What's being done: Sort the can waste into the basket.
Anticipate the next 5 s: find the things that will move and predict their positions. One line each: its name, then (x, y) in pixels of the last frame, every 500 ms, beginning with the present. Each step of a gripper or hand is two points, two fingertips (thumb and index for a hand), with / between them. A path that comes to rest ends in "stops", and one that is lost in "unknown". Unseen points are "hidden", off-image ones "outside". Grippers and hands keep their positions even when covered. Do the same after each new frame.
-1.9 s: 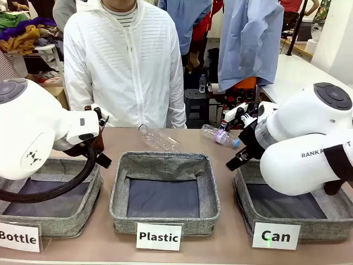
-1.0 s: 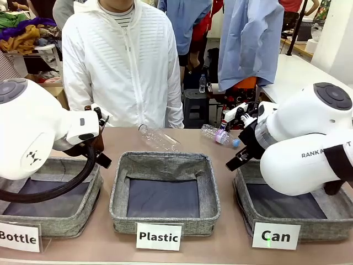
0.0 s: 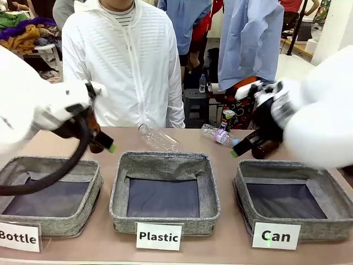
brown glass bottle: (269, 147) (269, 147) (269, 147) (269, 147) (269, 147) (269, 147) (269, 147) (271, 139) (243, 116) (165, 95) (136, 94)
hand on the left: outside outside outside outside outside outside outside outside (112, 92)/(116, 101) (134, 85)/(127, 99) (121, 80)/(127, 101)
hand on the right: outside outside outside (188, 102)/(191, 104) (223, 100)/(229, 102) (252, 124)/(261, 126) (254, 141)/(274, 152) (256, 136)/(273, 146) (229, 119)/(241, 123) (149, 94)/(159, 98) (119, 86)/(124, 94)
robot's left gripper: (111, 146)/(92, 139) (20, 131)/(17, 135) outside outside/(17, 125) outside/(11, 130) stops
robot's right gripper: (253, 142)/(233, 153) (318, 137)/(311, 125) (345, 163)/(346, 139) (327, 172)/(329, 147) (332, 171)/(332, 147) (352, 132)/(336, 121) (342, 144)/(335, 134) outside outside outside/(348, 133) outside/(352, 133)

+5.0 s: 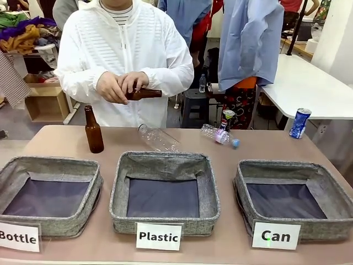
brown glass bottle: (136, 94) (126, 84) (88, 120) (50, 157) (12, 193) (20, 193) (33, 194) (45, 196) (49, 197) stops
blue drink can: (299, 123) (299, 123) (299, 123) (299, 123) (299, 123) (299, 123) (299, 123) (299, 123) (299, 123) (298, 122) (317, 122)
hand on the left: (121, 80)/(127, 101) (120, 75)/(120, 91) (90, 112)/(80, 123) (61, 148)/(40, 156) (31, 185)/(0, 188) (33, 147)/(14, 154) (65, 117)/(59, 125) (98, 101)/(99, 110) outside outside outside
hand on the right: (119, 86)/(124, 94) (117, 74)/(114, 72) (136, 92)/(135, 92) (155, 111)/(156, 113) (173, 129)/(178, 134) outside outside outside outside outside outside
robot's left gripper: outside/(12, 130) outside/(10, 128) outside outside outside outside outside outside (8, 151)/(25, 163) outside/(19, 160) outside/(19, 160)
robot's right gripper: outside/(352, 133) (335, 125)/(331, 122) (338, 127)/(335, 133) (328, 126)/(323, 133) (326, 127)/(321, 134) (311, 117)/(303, 125) (309, 117)/(300, 125) (306, 116)/(297, 123) (298, 118)/(295, 119) (296, 116)/(295, 117) (303, 101)/(302, 106)

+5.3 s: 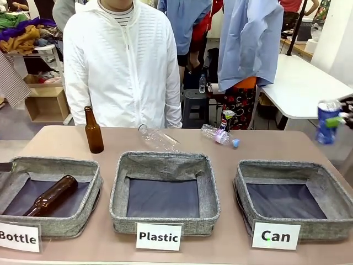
blue drink can: (328, 122) (340, 183) (324, 193) (324, 198) stops
small plastic bottle with blue cap: (220, 136) (220, 136) (220, 136) (221, 136) (219, 134) (203, 114) (172, 141) (139, 190) (138, 194) stops
hand on the right: outside (176, 130)/(184, 131) (190, 125)/(209, 120) (202, 137)/(213, 134) (201, 134)/(211, 132) (184, 115)/(196, 107) (156, 132)/(166, 128) (127, 165)/(136, 170) (126, 147)/(139, 150) (136, 104)/(150, 104) (158, 102)/(163, 103)
robot's right gripper: (321, 117)/(327, 126) (330, 176)/(342, 191) (326, 167)/(339, 188) (326, 161)/(345, 189) (320, 147)/(337, 173) (311, 123)/(323, 126) (299, 138)/(305, 129) (299, 137)/(305, 129) (299, 137)/(305, 129) (291, 121)/(296, 119) (260, 108)/(260, 119)

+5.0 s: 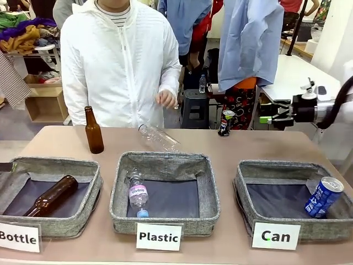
dented black soda can: (226, 123) (226, 123) (226, 123) (226, 123) (226, 123) (226, 124) (228, 125) (243, 118) (276, 120) (313, 143) (323, 159)
large clear plastic bottle: (160, 140) (160, 140) (160, 140) (160, 140) (160, 140) (160, 140) (161, 140) (161, 137) (174, 105) (185, 129) (182, 173)
hand on the left: outside outside outside outside (131, 87)/(133, 93) (152, 113)/(150, 123) (167, 130)/(162, 145) (167, 127)/(160, 143) (170, 96)/(167, 118) (180, 114)/(179, 133) (185, 156)/(181, 171)
robot's right gripper: (260, 108)/(260, 119) (259, 113)/(259, 124) (245, 118)/(244, 127) (235, 123)/(233, 130) (227, 124)/(224, 131) (220, 124)/(219, 127) (218, 123)/(217, 126) (224, 119)/(224, 119) (263, 123)/(263, 123) (304, 163)/(304, 163) (314, 173)/(320, 178)

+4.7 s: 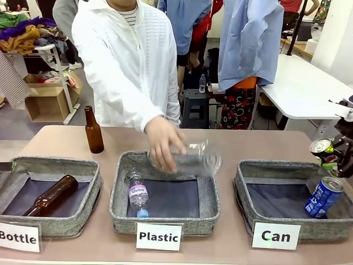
blue drink can: (324, 197) (324, 197) (323, 200) (322, 203) stops
dented black soda can: (327, 156) (320, 162) (311, 181) (304, 196) stops
large clear plastic bottle: (186, 158) (180, 183) (176, 189) (173, 194) stops
brown glass bottle: (94, 131) (94, 131) (94, 131) (94, 131) (94, 131) (94, 131) (94, 131) (94, 131) (94, 131) (94, 131) (80, 127)
hand on the left: (185, 139)/(184, 153) (185, 167)/(179, 182) (181, 112)/(177, 123) (170, 71)/(168, 79) (138, 86)/(136, 93) outside outside (100, 108)/(101, 114) (98, 107)/(86, 116) (103, 124)/(90, 129) (92, 129)/(78, 131)
robot's right gripper: (312, 168)/(323, 176) (310, 167)/(328, 180) (310, 166)/(330, 180) (284, 138)/(303, 147) (264, 108)/(273, 95) (265, 114)/(270, 99) stops

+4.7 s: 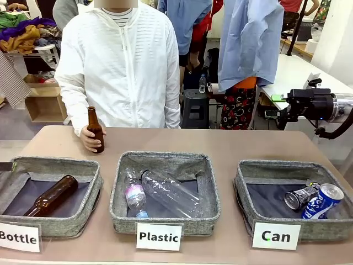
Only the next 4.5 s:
brown glass bottle: (95, 131) (70, 124) (45, 116) (8, 185) (18, 196) (29, 193) (32, 193) stops
hand on the left: (105, 133)/(95, 135) (82, 127)/(68, 129) (60, 120)/(40, 122) (34, 183)/(0, 187) (34, 192)/(0, 191) (51, 150)/(33, 150) (89, 111)/(87, 115) (98, 121)/(95, 127) outside outside
robot's left gripper: outside/(19, 160) outside/(19, 160) outside outside outside outside outside (20, 123)/(36, 131) stops

